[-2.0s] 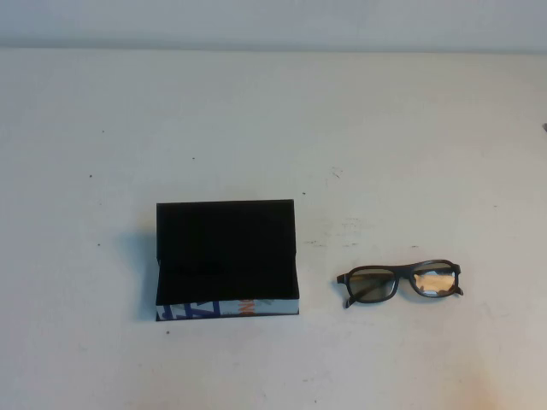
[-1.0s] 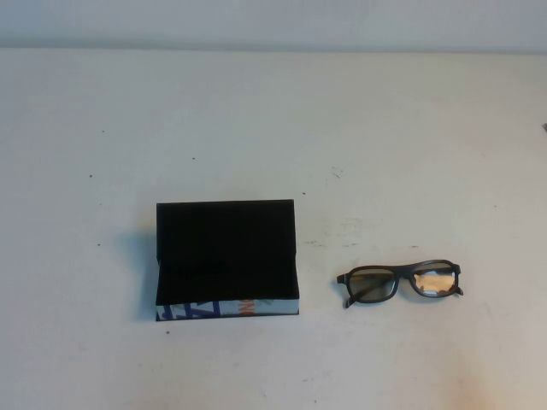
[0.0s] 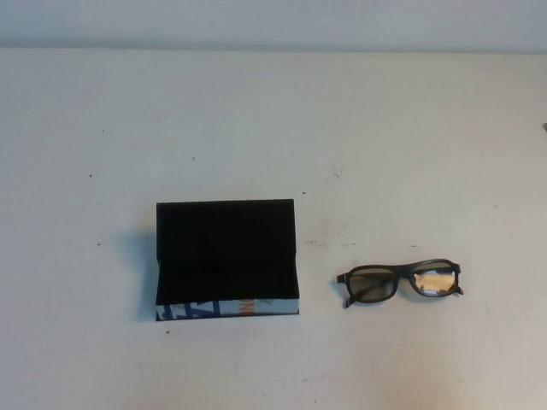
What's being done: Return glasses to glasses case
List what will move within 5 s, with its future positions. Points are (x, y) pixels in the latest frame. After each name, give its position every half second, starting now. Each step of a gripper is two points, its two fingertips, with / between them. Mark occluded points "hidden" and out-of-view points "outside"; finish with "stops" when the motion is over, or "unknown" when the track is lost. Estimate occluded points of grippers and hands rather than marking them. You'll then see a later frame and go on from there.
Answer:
black-framed glasses: (400, 283) (400, 283) (400, 283) (400, 283) (400, 283) (400, 283) (400, 283) (403, 284) (406, 285) (368, 276) (280, 270)
robot's right gripper: outside (489, 284)/(489, 284) (434, 287)/(435, 280) (422, 289)/(418, 258) (418, 293)/(413, 262) (406, 287)/(401, 257) (411, 292)/(405, 263) (411, 300)/(405, 271) (411, 295)/(409, 287) (403, 291)/(402, 285) (262, 266)/(261, 260)

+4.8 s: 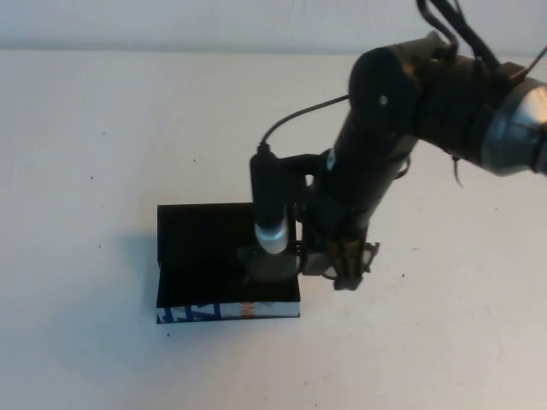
black-framed glasses: (308, 262) (239, 283) (232, 281) (231, 278) (231, 280) (230, 286) (230, 289) (232, 291) (232, 293) (231, 288) (230, 285)
black glasses case with printed side: (227, 261) (227, 261) (227, 261) (227, 261) (227, 261) (227, 261) (228, 263) (229, 268) (230, 272) (228, 266) (227, 263)
robot's right gripper: (309, 269)/(308, 262) (242, 279)/(241, 273) (234, 282)/(233, 276) (229, 277)/(228, 272) (234, 288)/(234, 282) (234, 290)/(233, 284) (226, 297)/(226, 291) (229, 303)/(228, 280) (229, 271)/(229, 245) (241, 200)/(241, 199) (241, 201)/(241, 201)

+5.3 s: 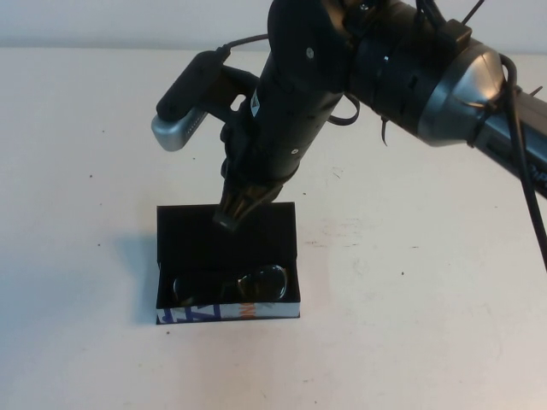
black glasses case with printed side: (227, 263) (227, 263) (227, 263) (227, 263) (229, 264) (230, 266) (231, 268) (229, 273) (227, 278) stops
robot's left gripper: outside (73, 328)/(73, 328) (190, 327)/(190, 327) (212, 323)/(212, 323) (214, 318)/(214, 318) (214, 318)/(214, 318) (214, 314)/(214, 314) (211, 313)/(211, 313) (211, 314)/(211, 314) (203, 264)/(203, 264) (39, 201)/(39, 201)
robot's right gripper: (242, 201)/(242, 200) (262, 178)/(262, 178) (270, 167)/(270, 166) (259, 171)/(259, 171) (245, 176)/(245, 176) (249, 200)/(249, 200) (244, 207)/(244, 207) (214, 252)/(214, 252) (225, 281)/(225, 281) (240, 221)/(240, 221) (342, 194)/(342, 194)

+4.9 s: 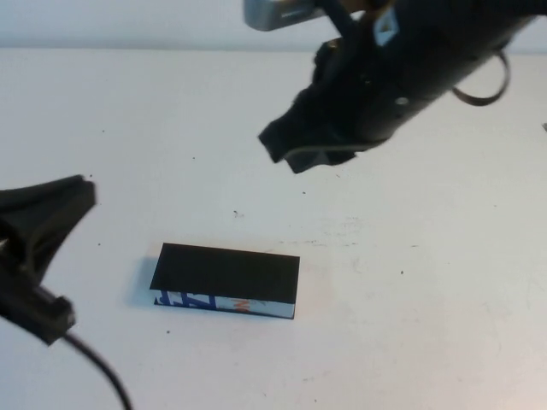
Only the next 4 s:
robot's left gripper: (83, 191)/(83, 191) outside outside outside outside outside outside outside outside
robot's right gripper: (301, 160)/(301, 160) (496, 319)/(497, 319) outside outside outside outside stops

